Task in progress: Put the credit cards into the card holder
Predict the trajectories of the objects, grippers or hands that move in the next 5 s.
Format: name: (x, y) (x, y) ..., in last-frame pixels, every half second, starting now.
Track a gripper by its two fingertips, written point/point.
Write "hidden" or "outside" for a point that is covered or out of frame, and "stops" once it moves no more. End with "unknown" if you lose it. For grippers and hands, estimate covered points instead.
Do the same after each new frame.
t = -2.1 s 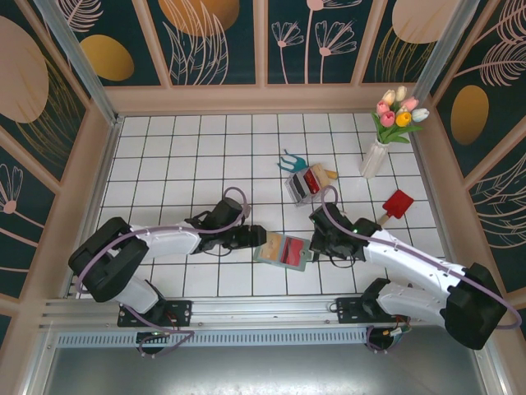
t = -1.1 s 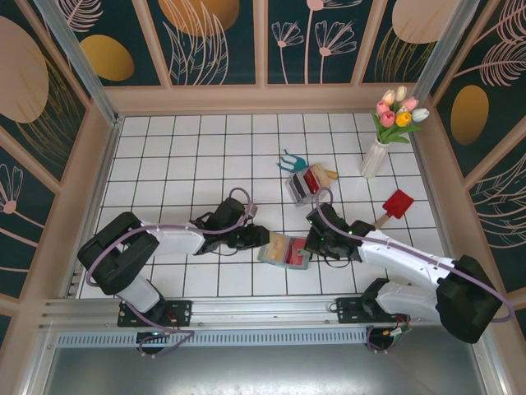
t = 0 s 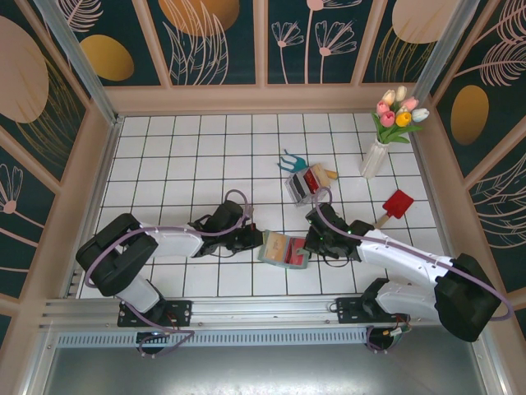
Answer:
green card holder: (284, 249) (279, 249) (278, 248) (277, 248) (279, 248) (280, 244) (274, 231) (276, 233) stops
robot's left gripper: (265, 240)/(265, 239) (262, 229)/(263, 229) (246, 246)/(257, 243) (252, 247)/(260, 246) (259, 246)/(264, 245) (263, 239)/(264, 238) (257, 229)/(258, 228) (259, 229)/(261, 228) (260, 230)/(262, 229) (255, 234)/(262, 231) (248, 241)/(259, 235)
robot's right gripper: (325, 236)/(326, 237) (323, 235)/(324, 235) (321, 232)/(321, 232) (321, 232)/(321, 232) (320, 232)/(321, 232) (323, 230)/(323, 230) (321, 205)/(321, 205) (297, 208)/(297, 208) (297, 209)/(297, 209) (297, 209)/(297, 209) (313, 203)/(313, 203)

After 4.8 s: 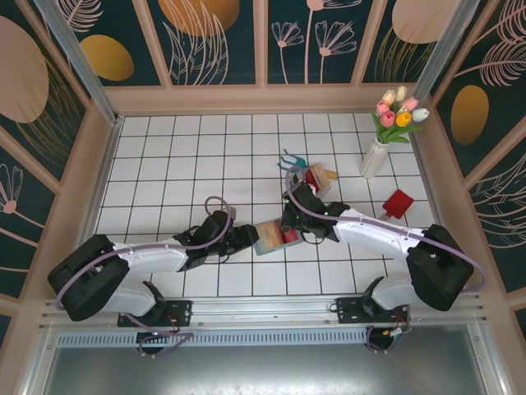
black credit card: hidden hidden hidden hidden hidden hidden hidden (274, 212) (264, 219) (265, 221) hidden
robot's left gripper: (247, 239)/(258, 233) (252, 239)/(263, 233) (254, 239)/(266, 232) (260, 234)/(267, 230) (256, 237)/(261, 233) (258, 235)/(258, 235) (256, 228)/(256, 228) stops
robot's right gripper: (304, 208)/(304, 208) (327, 200)/(328, 200) (324, 211)/(325, 211) (321, 211)/(321, 211) (321, 211)/(321, 211) (320, 211)/(321, 211) (333, 199)/(333, 199) (284, 203)/(285, 203) (280, 206)/(280, 206) (285, 206)/(286, 206) (303, 202)/(304, 202)

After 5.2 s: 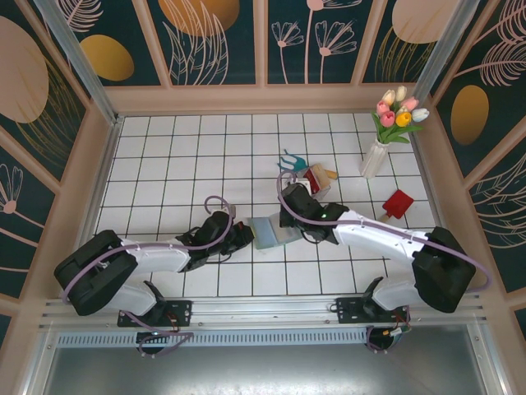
black credit card: hidden hidden hidden hidden hidden (279, 221) (277, 222) (280, 225) (283, 227) stops
robot's right gripper: (304, 202)/(304, 202) (310, 204)/(310, 204) (296, 211)/(297, 211) (308, 199)/(309, 199) (311, 211)/(311, 211) (297, 212)/(298, 211) (287, 212)/(287, 212) (296, 217)/(297, 217) (294, 215)/(295, 215) (296, 221)/(297, 221) (292, 220)/(293, 220)

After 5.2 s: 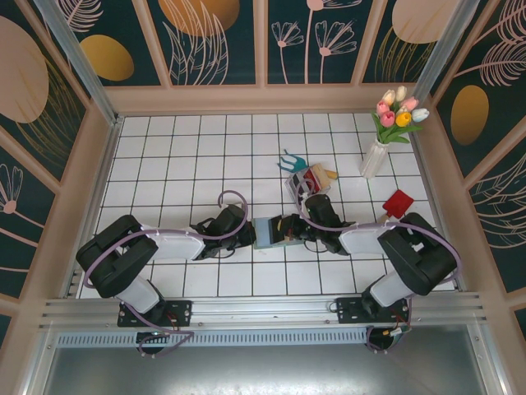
black credit card: (279, 229) (270, 227) (274, 229) (265, 229) stops
robot's right gripper: (291, 220)/(291, 220) (283, 218)/(284, 218) (287, 220)/(291, 220) (280, 218)/(282, 218) (289, 210)/(296, 210) (308, 212)/(319, 211) (314, 215)/(319, 215) (323, 215)/(333, 215) (298, 213)/(312, 211) (301, 218)/(315, 216) (309, 217)/(319, 215)

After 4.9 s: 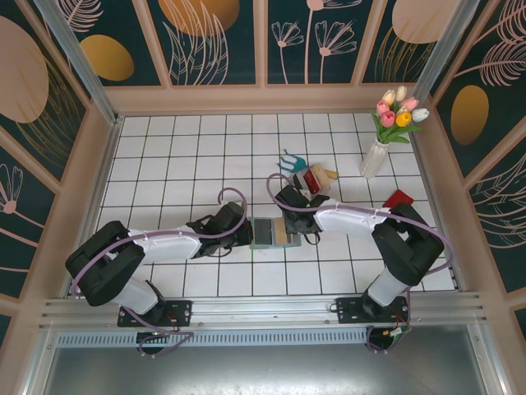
green card holder: (275, 232) (275, 229) (280, 230) (283, 227) stops
robot's left gripper: (251, 231)/(252, 231) (255, 222)/(255, 222) (286, 224)/(287, 224) (281, 227)/(292, 226) (264, 221)/(276, 221) (271, 228)/(282, 227) stops
robot's right gripper: (307, 217)/(320, 215) (320, 220)/(321, 220) (311, 220)/(311, 220) (316, 219)/(317, 219) (317, 217)/(317, 217) (317, 218)/(318, 218) (304, 216)/(308, 218) (305, 204)/(314, 207) (316, 219)/(318, 220) stops

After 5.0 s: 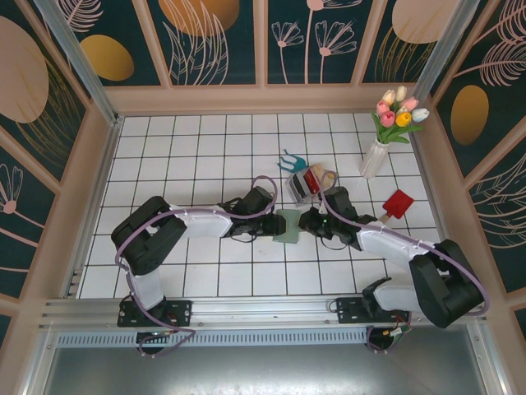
robot's left gripper: (275, 227)/(285, 227) (275, 227)/(285, 227) (276, 228)/(285, 227) (276, 228)/(284, 227) (276, 228)/(283, 227) (276, 228)/(283, 227) (276, 228)/(284, 227) (276, 228)/(283, 227) (276, 228)/(282, 227) (271, 229)/(276, 228) (251, 234)/(256, 232)
robot's right gripper: (313, 218)/(315, 219) (308, 222)/(310, 223) (307, 221)/(308, 222) (304, 220)/(305, 220) (306, 220)/(308, 221) (310, 216)/(311, 217) (305, 220)/(307, 220) (305, 218)/(306, 218) (304, 217)/(304, 217) (302, 216)/(302, 216) (299, 214)/(299, 214)

